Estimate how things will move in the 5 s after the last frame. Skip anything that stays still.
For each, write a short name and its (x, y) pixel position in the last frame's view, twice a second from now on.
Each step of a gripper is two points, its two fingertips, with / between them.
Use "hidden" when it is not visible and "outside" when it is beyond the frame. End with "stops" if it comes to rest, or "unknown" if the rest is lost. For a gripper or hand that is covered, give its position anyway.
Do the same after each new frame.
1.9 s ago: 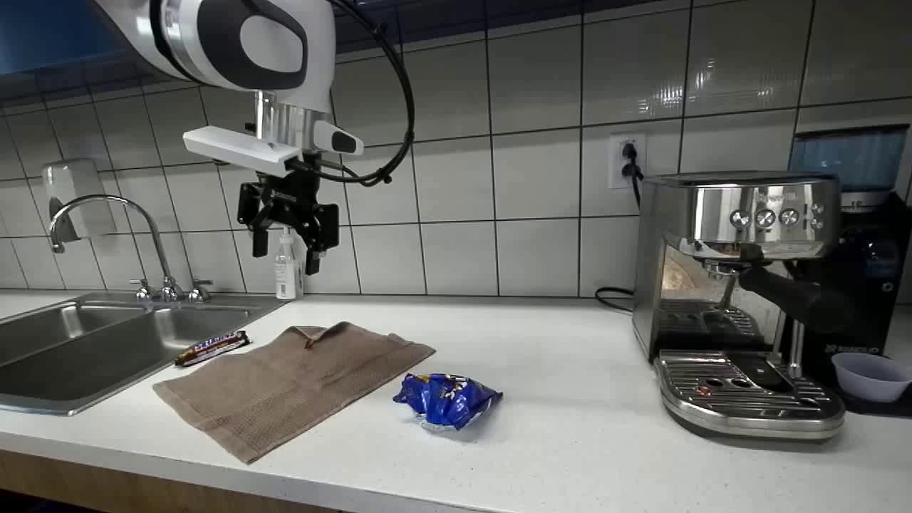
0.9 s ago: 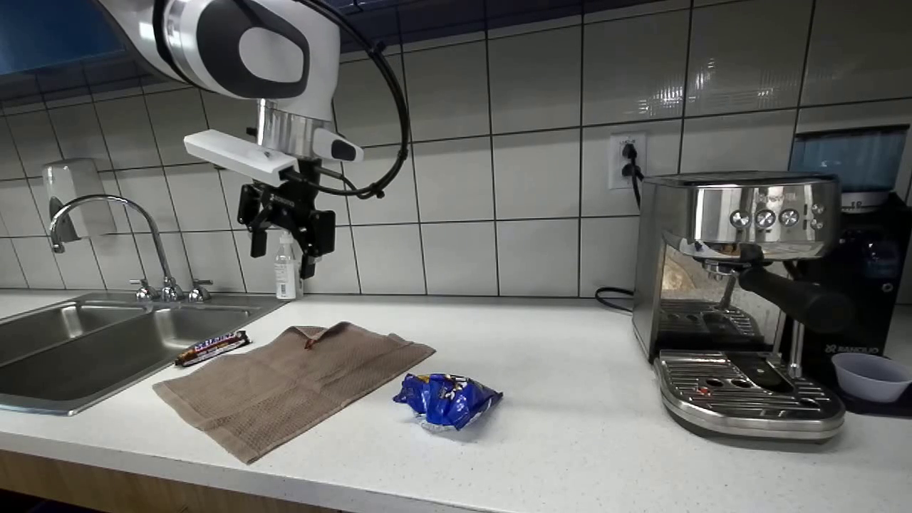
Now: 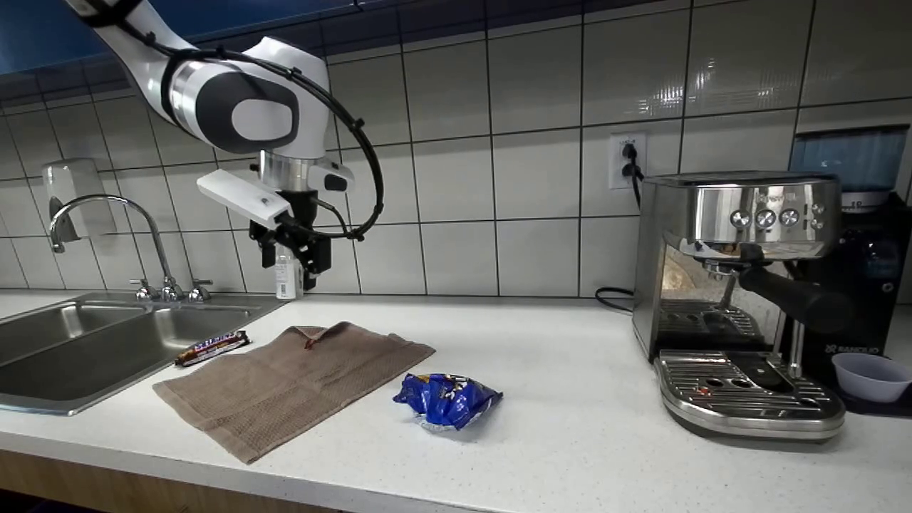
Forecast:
gripper: (310, 288)/(270, 269) (311, 300)/(275, 281) (309, 315)/(276, 295) (317, 327)/(286, 307) (325, 338)/(296, 317) (326, 343)/(298, 322) (329, 339)/(301, 318) (328, 336)/(300, 315) (325, 335)/(298, 313) (323, 334)/(300, 316) (314, 331)/(308, 325)

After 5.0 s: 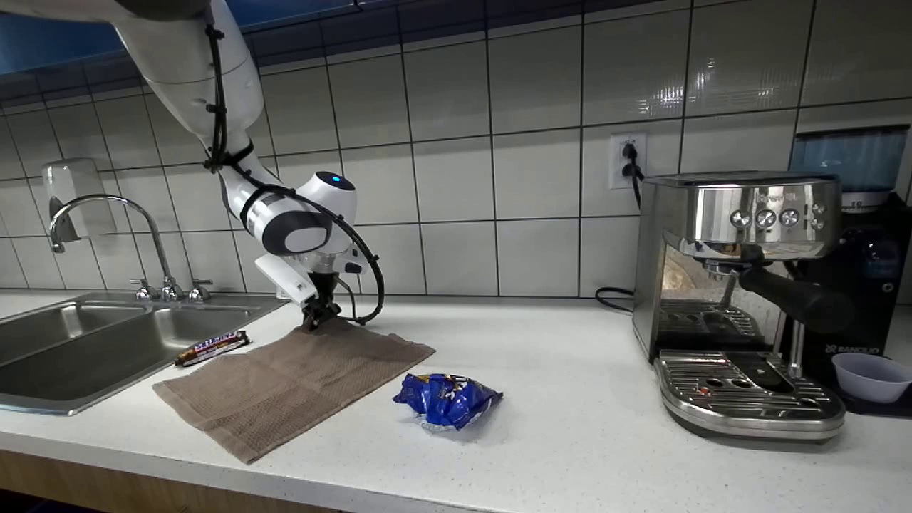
gripper: (314, 331)/(308, 325) (311, 328)/(310, 328) (314, 324)/(313, 324) (313, 319)/(312, 318) (306, 314)/(305, 313) (299, 310)/(298, 310) (292, 312)/(291, 311) (285, 315)/(284, 314) (284, 320)/(283, 320) (278, 327)/(277, 327) (274, 336)/(273, 335)

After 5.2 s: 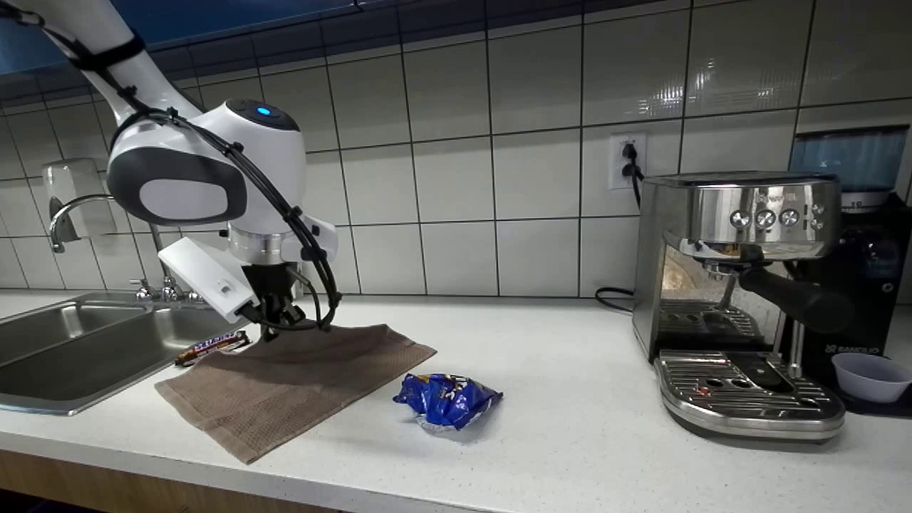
gripper: (271, 339)/(270, 338) (263, 343)/(262, 342) (258, 350)/(257, 350) (257, 355)/(256, 355) (255, 367)/(254, 366) (259, 373)/(257, 373) (265, 380)/(264, 379) (266, 382)/(265, 381) (263, 383)/(262, 382) (266, 378)/(265, 378) (269, 376)/(268, 376)

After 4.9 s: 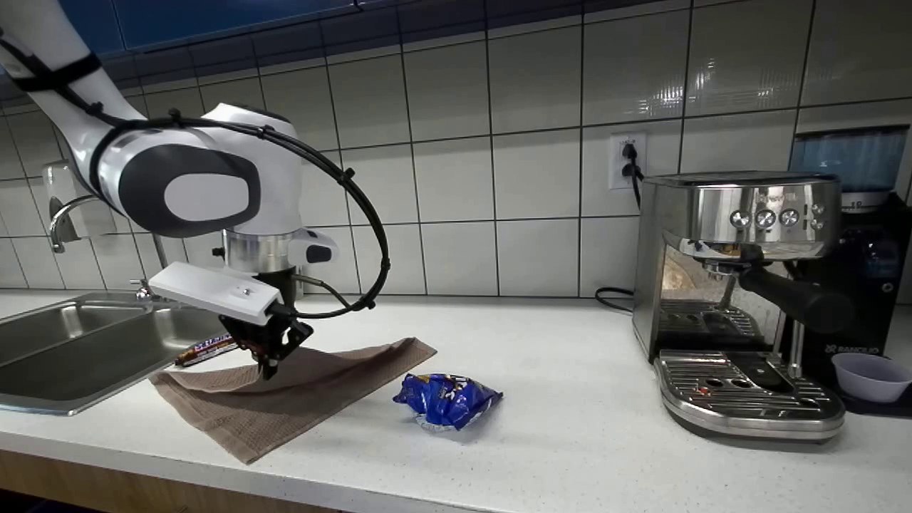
gripper: (269, 376)/(268, 376) (271, 376)/(259, 374) (284, 368)/(239, 359) (290, 354)/(232, 343) (287, 344)/(228, 334) (286, 342)/(228, 332) (289, 340)/(232, 331) (300, 334)/(249, 324) (313, 331)/(266, 320) (327, 333)/(284, 321) (344, 337)/(304, 324)

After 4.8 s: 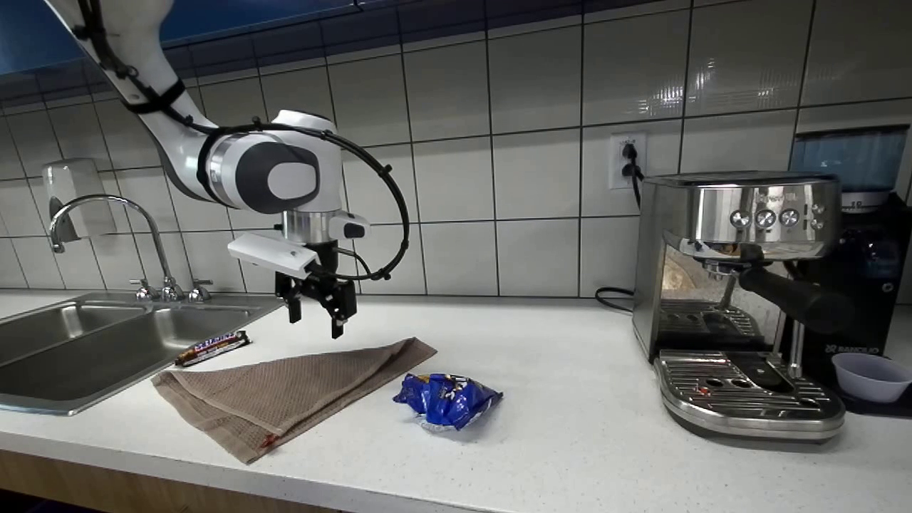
gripper: (337, 336)/(296, 324) (353, 338)/(316, 324) (372, 339)/(337, 326) (392, 342)/(358, 329) (405, 344)/(373, 330) (415, 348)/(383, 334) (418, 350)/(387, 336) (415, 351)/(392, 341) (406, 349)/(401, 347) (404, 348)/(403, 348) (401, 344)/(400, 343)

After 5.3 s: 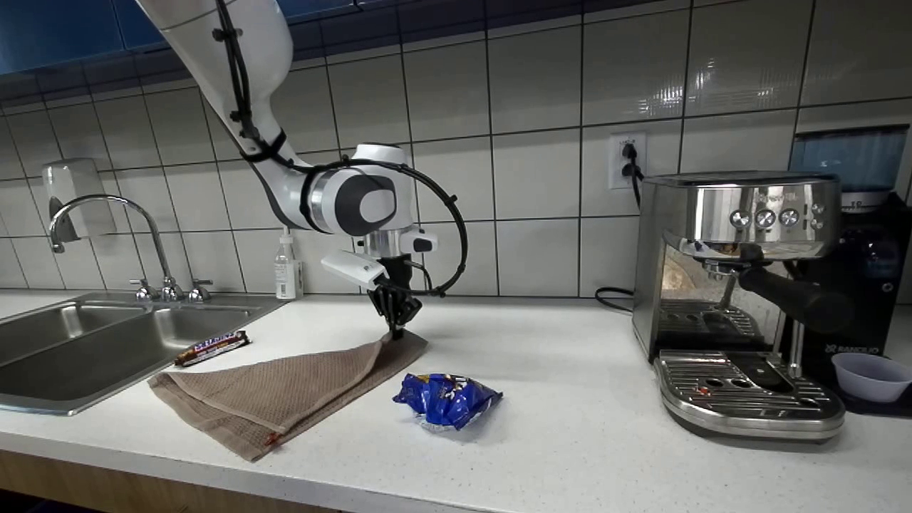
brown towel: (284, 392) (284, 391) (284, 390) (283, 389) (281, 389) (278, 389) (271, 390) (266, 390) (259, 390) (250, 393) (239, 395)
gripper: (398, 340)/(397, 339) (389, 334)/(388, 334) (375, 332)/(374, 331) (366, 327)/(365, 326) (357, 326)/(356, 325) (331, 327)/(329, 326) (298, 327)/(297, 326) (280, 328)/(278, 328) (266, 331)/(264, 331) (238, 334)/(236, 333) (213, 335)/(212, 335)

